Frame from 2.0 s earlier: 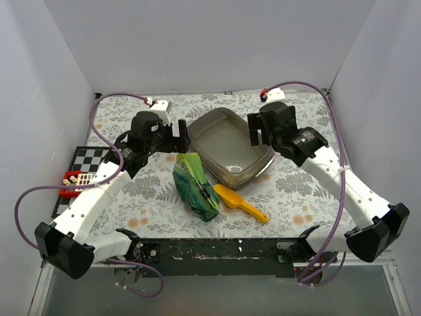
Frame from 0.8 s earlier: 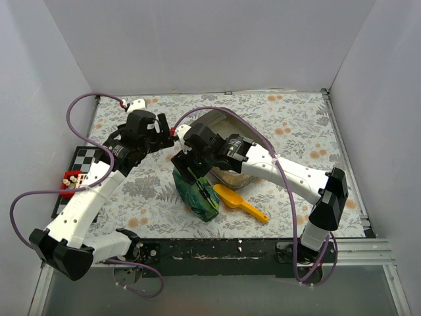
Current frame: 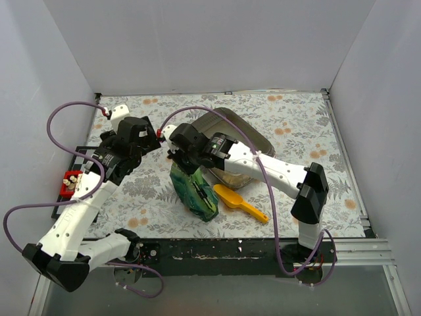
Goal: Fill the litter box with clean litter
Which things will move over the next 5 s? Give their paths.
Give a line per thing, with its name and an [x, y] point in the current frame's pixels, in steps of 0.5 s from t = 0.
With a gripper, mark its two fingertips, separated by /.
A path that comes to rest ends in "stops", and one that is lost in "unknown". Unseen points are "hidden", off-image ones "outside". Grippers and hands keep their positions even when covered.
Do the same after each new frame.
green litter bag: [193, 188] [186, 182] stops
black bag clip: [202, 194] [203, 180] [201, 180] [201, 180] [201, 180] [201, 180] hidden [292, 192] [297, 200] [297, 199] [293, 197]
robot's left gripper: [125, 149]/[152, 138] [113, 149]/[139, 136] [127, 144]/[153, 134] [136, 147]/[162, 139] [141, 150]/[166, 142] [142, 151]/[167, 143] [144, 150]/[169, 143] [149, 145]/[174, 138] [156, 144]/[180, 137] [157, 149]/[181, 143] [160, 140]/[184, 135]
robot's right gripper: [183, 168]/[183, 168] [173, 163]/[173, 163] [193, 165]/[199, 156] [198, 174]/[206, 163] [194, 185]/[203, 173] [202, 180]/[202, 180] [225, 164]/[225, 164] [291, 180]/[291, 180] [301, 195]/[301, 195] [298, 192]/[306, 196] [291, 171]/[299, 175]

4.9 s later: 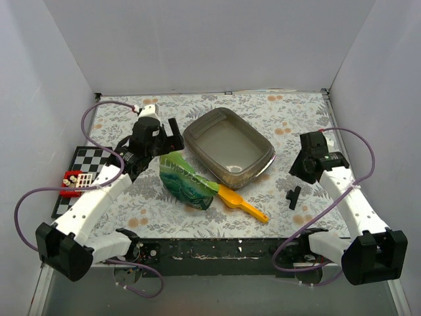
gray litter box: [228, 147] [228, 147] [228, 147] [234, 144] [250, 134] [254, 123] [254, 124] [254, 125] [254, 138] stops
robot's left gripper: [158, 144]/[182, 139] [174, 121]/[194, 118] [186, 112]/[188, 112] [192, 119]/[193, 119] [203, 147]/[204, 147] [216, 143]/[217, 143] [197, 140]/[199, 140] [192, 145]/[194, 144] [191, 149]/[193, 149] [190, 148]/[191, 148] [178, 147]/[183, 146]
robot's right gripper: [294, 174]/[303, 178] [265, 181]/[265, 181] [241, 193]/[241, 193] [224, 189]/[224, 189] [263, 165]/[263, 165] [271, 142]/[271, 142] [247, 122]/[247, 122] [241, 145]/[241, 145] [259, 158]/[259, 158] [287, 151]/[287, 151] [285, 176]/[285, 176]

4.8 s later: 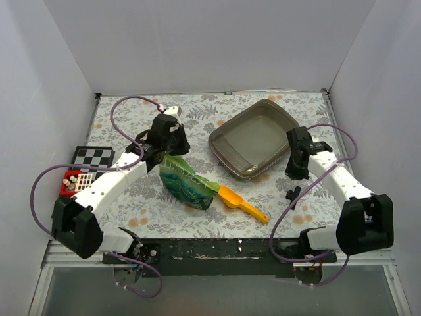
green litter bag: [186, 181] [186, 181] [186, 181] [187, 181] [188, 180] [189, 180] [189, 180] [188, 180] [189, 179] [191, 182] [193, 189]
gray litter box: [254, 139] [252, 137] [248, 132] stops
robot's left gripper: [187, 146]/[189, 146] [159, 151]/[177, 146] [157, 151]/[176, 146] [174, 149]/[187, 145] [183, 148]/[190, 147] [184, 150]/[189, 149] [184, 150]/[189, 150] [181, 150]/[189, 149] [172, 149]/[187, 150] [175, 155]/[188, 159] [179, 154]/[188, 161]
robot's right gripper: [293, 178]/[293, 178] [276, 165]/[276, 165] [265, 153]/[272, 154] [258, 165]/[264, 165] [240, 165]/[247, 164] [206, 163]/[213, 161] [193, 163]/[198, 160] [190, 164]/[190, 164] [191, 154]/[191, 154] [188, 162]/[188, 162] [190, 167]/[190, 167]

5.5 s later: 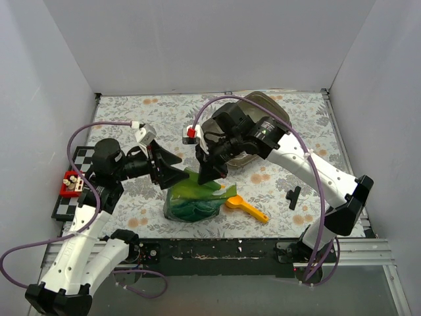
green litter bag: [196, 197] [196, 198] [196, 196] [197, 188] [196, 190] [196, 193] stops
robot's left gripper: [182, 161]/[189, 174] [184, 176]/[190, 189] [188, 177]/[188, 178] [189, 163]/[189, 164] [188, 174]/[188, 175] [183, 175]/[183, 176] stops
robot's right gripper: [198, 182]/[198, 182] [195, 181]/[195, 181] [188, 175]/[188, 175] [216, 170]/[219, 161] [223, 169]/[223, 169] [215, 179]/[215, 179] [211, 184]/[211, 184] [206, 191]/[206, 191] [205, 190]/[205, 190] [205, 183]/[205, 183] [204, 184]/[204, 184]

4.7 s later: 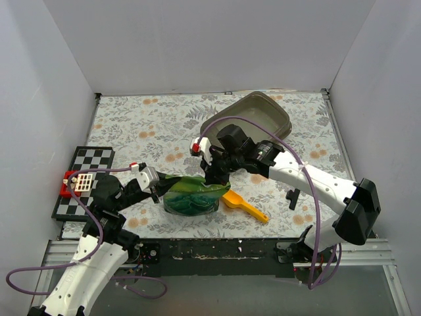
robot's left gripper: [181, 177]/[181, 178] [181, 177]/[182, 178] [181, 176]/[181, 177] [181, 178]/[181, 180] [181, 179]/[181, 180] [181, 180]/[182, 181] [181, 180]/[182, 181] [182, 180]/[182, 182] [182, 180]/[182, 181] [186, 176]/[187, 177] [190, 178]/[190, 179]
robot's right gripper: [204, 182]/[204, 182] [205, 188]/[205, 188] [203, 187]/[203, 187] [217, 167]/[220, 157] [210, 174]/[213, 161] [210, 178]/[211, 165] [208, 180]/[209, 167] [207, 186]/[207, 173] [204, 181]/[204, 181] [217, 149]/[217, 149] [226, 152]/[226, 152]

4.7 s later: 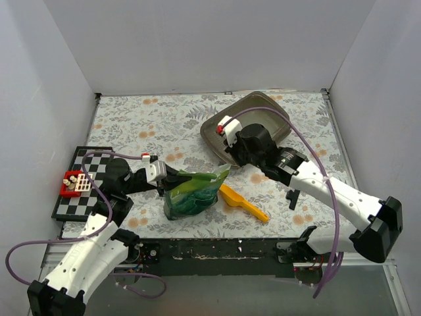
green litter bag: [194, 193] [193, 193] [193, 193] [193, 193] [192, 194] [191, 195] [190, 193] [190, 188] [191, 181] [193, 179] [194, 179]
robot's left gripper: [192, 177]/[192, 178] [189, 177]/[189, 179] [189, 175]/[189, 176] [190, 174]/[190, 175] [190, 176]/[191, 177] [189, 175]/[189, 177] [186, 170]/[187, 172] [193, 165]/[194, 166] [197, 158]/[197, 159] [190, 153]/[191, 156] [181, 142]/[185, 149]
robot's right gripper: [230, 150]/[230, 150] [217, 158]/[217, 158] [215, 171]/[215, 171] [211, 172]/[211, 172] [212, 178]/[212, 178] [205, 186]/[205, 186] [202, 190]/[204, 172] [212, 187]/[222, 170] [206, 191]/[217, 176] [209, 179]/[222, 162] [237, 191]/[255, 176]

